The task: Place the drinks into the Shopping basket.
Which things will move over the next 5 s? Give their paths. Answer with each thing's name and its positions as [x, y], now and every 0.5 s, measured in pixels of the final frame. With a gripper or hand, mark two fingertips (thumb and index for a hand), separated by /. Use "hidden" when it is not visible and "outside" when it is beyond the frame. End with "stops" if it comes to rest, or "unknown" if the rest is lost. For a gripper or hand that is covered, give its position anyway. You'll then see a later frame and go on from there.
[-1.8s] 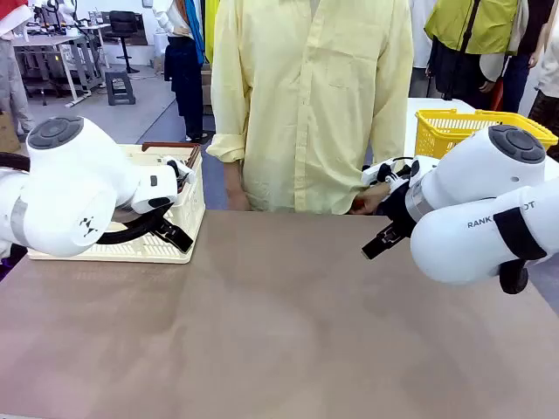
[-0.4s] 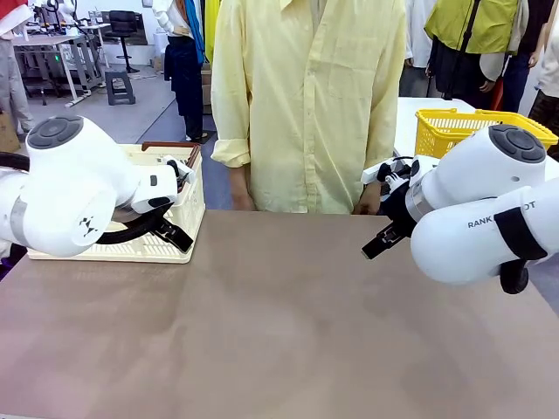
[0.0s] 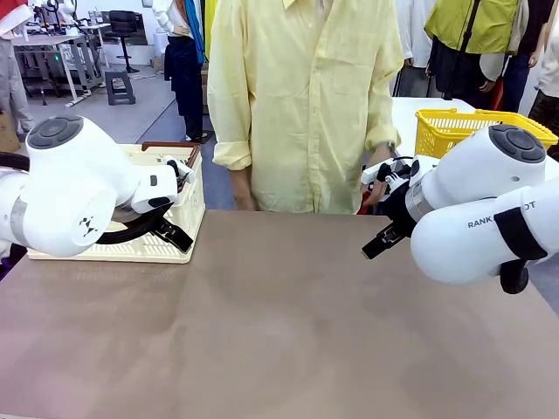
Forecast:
blue Pocari Sweat can: hidden hidden hidden hidden [447, 103] [406, 171] [392, 290] [385, 336] stops
hand on the left: [258, 216]/[251, 230] [265, 213]/[254, 229] [258, 216]/[249, 230] [257, 216]/[249, 230] [256, 216]/[248, 229] [251, 213]/[244, 224] [245, 203]/[242, 212] [244, 200]/[244, 208] [244, 203]/[244, 212] [240, 208]/[235, 219] [226, 211]/[219, 222]
hand on the right: [367, 187]/[363, 207] [477, 120]/[492, 116] [461, 147]/[476, 150] [460, 106]/[480, 110] [437, 100]/[461, 88] [393, 176]/[417, 168] [369, 285]/[389, 314] [356, 327]/[377, 367] [351, 322]/[377, 360] [344, 251]/[372, 272] [336, 215]/[349, 226]
robot's left gripper: [185, 248]/[157, 230] [203, 270]/[177, 256] [77, 179]/[77, 205] outside outside stops
robot's right gripper: [395, 233]/[366, 252] [383, 264]/[356, 277] [495, 237]/[495, 209] outside outside outside outside outside outside outside [530, 272]/[517, 236]

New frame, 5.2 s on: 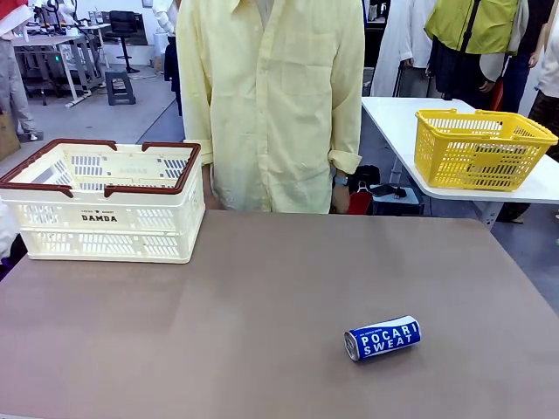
blue Pocari Sweat can: [383, 339] [383, 339] [383, 339] [383, 339] [383, 339] [383, 339] [383, 339] [383, 339] [383, 339] [383, 339] [391, 351]
green and white soda can: hidden hidden hidden hidden hidden [461, 97] [375, 80] [319, 97] [288, 111] [298, 122] [304, 131]
hand on the left: [219, 211]/[212, 223] [220, 211]/[213, 223] [227, 212]/[219, 224] [238, 214]/[230, 227] [250, 215]/[243, 228] [263, 211]/[257, 224] [285, 188]/[290, 199] [283, 135]/[291, 150] [285, 104]/[295, 117] [294, 108]/[300, 107] [300, 117]/[312, 120]
hand on the right: [333, 212]/[339, 223] [330, 212]/[337, 223] [370, 179]/[383, 176] [433, 134]/[449, 125] [465, 129]/[480, 128] [456, 87]/[474, 82] [380, 56]/[391, 78] [325, 72]/[317, 103] [297, 92]/[279, 125] [307, 120]/[293, 141] [311, 140]/[297, 151]
robot's right gripper: outside [477, 247]/[455, 242] [424, 241]/[386, 246] [433, 285]/[384, 282] [418, 269]/[375, 272] [386, 246]/[369, 270] [394, 311]/[424, 346] [436, 319]/[470, 353] [418, 299]/[444, 334] [380, 313]/[402, 349] [373, 331]/[395, 366]

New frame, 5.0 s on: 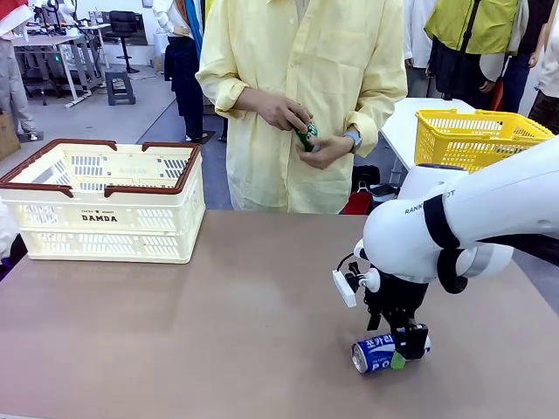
blue Pocari Sweat can: [391, 351] [391, 351] [392, 344] [443, 322] [478, 306] [419, 263] [287, 279] [281, 284] [274, 289] [265, 289] [253, 292]
green and white soda can: [304, 131] [307, 138] [308, 141] [286, 134] [179, 149] [104, 264] [93, 283] stops
hand on the left: [300, 117]/[312, 120] [298, 127]/[312, 125] [300, 130]/[314, 127] [278, 122]/[293, 118] [165, 140]/[194, 135] [114, 261]/[88, 266] [107, 280]/[82, 286] [149, 256]/[130, 264] [190, 231]/[177, 241] [216, 209]/[208, 222] [215, 209]/[207, 221]
hand on the right: [311, 140]/[297, 151] [348, 215]/[356, 225] [335, 214]/[341, 225] [344, 215]/[351, 226] [337, 214]/[344, 226] [330, 214]/[337, 226] outside outside outside outside outside
robot's right gripper: [373, 331]/[395, 366] [376, 336]/[394, 370] [385, 350]/[395, 368] [431, 341]/[436, 353] [463, 332]/[465, 340] [396, 285]/[385, 283] [282, 292]/[265, 291] [277, 299]/[260, 298] [338, 315]/[321, 308] [269, 303]/[252, 299] [260, 306]/[244, 304]

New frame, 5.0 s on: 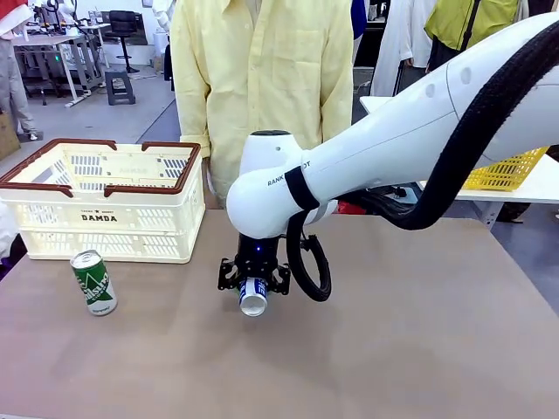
blue Pocari Sweat can: [253, 292] [257, 292] [260, 295] [264, 298] [267, 300] stops
hand on the left: [215, 209]/[207, 221] [213, 209]/[205, 221] [225, 210]/[217, 222] [237, 211]/[229, 224] [248, 211]/[240, 224] [250, 213]/[243, 226] stops
hand on the right: outside outside outside outside outside outside outside [479, 145]/[493, 141] [474, 149]/[489, 148] [479, 148]/[496, 147] [491, 132]/[511, 115]
robot's left gripper: outside outside outside outside outside outside outside outside outside outside [71, 170]/[35, 213]
robot's right gripper: [260, 306]/[244, 304] [265, 307]/[249, 305] [273, 308]/[242, 307] [279, 302]/[237, 300] [283, 296]/[242, 293] [291, 293]/[249, 290] [350, 264]/[311, 243] [481, 234]/[479, 185] outside [555, 251]/outside [556, 252]/outside

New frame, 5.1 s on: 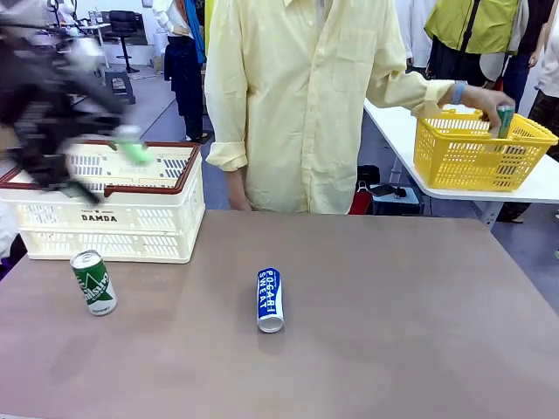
blue Pocari Sweat can: [270, 300] [270, 300] [270, 300] [270, 300] [270, 300] [270, 300] [270, 300] [270, 300] [270, 300] [270, 300] [232, 249]
dark green soda can: [500, 127] [473, 89] [402, 172] [439, 216] [466, 237] stops
hand on the left: [252, 214]/[245, 227] [256, 211]/[249, 224] [272, 197]/[272, 211] [253, 201]/[249, 214] [247, 203]/[240, 213] outside outside [225, 207]/[218, 219] outside outside outside
hand on the right: [493, 128]/[514, 108] [459, 79]/[487, 79] [394, 159]/[410, 172] [426, 208]/[454, 215] [454, 231]/[483, 234] [427, 233]/[448, 237] [343, 212]/[351, 219] [329, 212]/[337, 222] [325, 211]/[332, 220] [321, 212]/[329, 222] [331, 212]/[339, 222]
robot's left gripper: [146, 165]/[102, 203] [300, 267]/[243, 272] [298, 267]/[241, 271] [290, 276]/[242, 269] [299, 301]/[250, 294] [281, 308]/[237, 303] [290, 303]/[248, 303] [288, 302]/[247, 302] [289, 299]/[249, 299] [285, 304]/[259, 304] [273, 286]/[253, 285]
robot's right gripper: [556, 252]/outside [556, 252]/outside [556, 252]/outside [556, 252]/outside [557, 252]/outside outside outside outside outside stops

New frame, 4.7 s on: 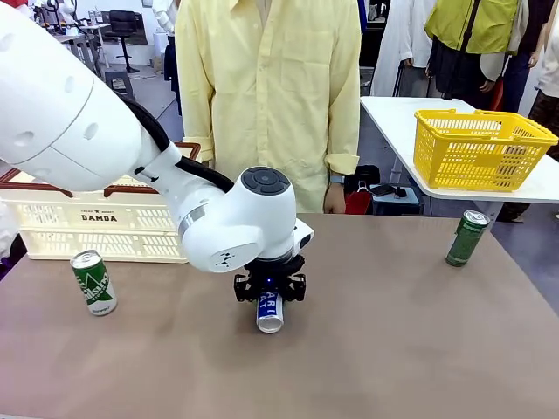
blue Pocari Sweat can: [270, 300] [206, 215] [168, 167] [133, 149] [115, 148] [125, 169] [131, 190] [128, 206] [137, 216] [149, 226] [159, 234]
blue drink can: hidden hidden hidden hidden hidden hidden hidden [504, 172] [463, 151] [411, 124] [369, 103]
hand on the right: [325, 212]/[332, 222] [336, 213]/[344, 222] [343, 213]/[352, 220] [438, 146]/[450, 144] [497, 118]/[514, 112] [492, 147]/[512, 141] [507, 147]/[529, 137] [499, 153]/[518, 152] [454, 139]/[473, 144] [398, 121]/[420, 130] [354, 106]/[377, 120]
robot's left gripper: [281, 305]/[261, 305] [250, 239]/[229, 237] [176, 167]/[153, 166] [157, 158]/[135, 158] [139, 161]/[121, 161] [142, 176]/[125, 176] [148, 199]/[132, 200] [146, 211]/[130, 211] [147, 210]/[129, 211] [148, 193]/[115, 194] [92, 99]/[64, 116]

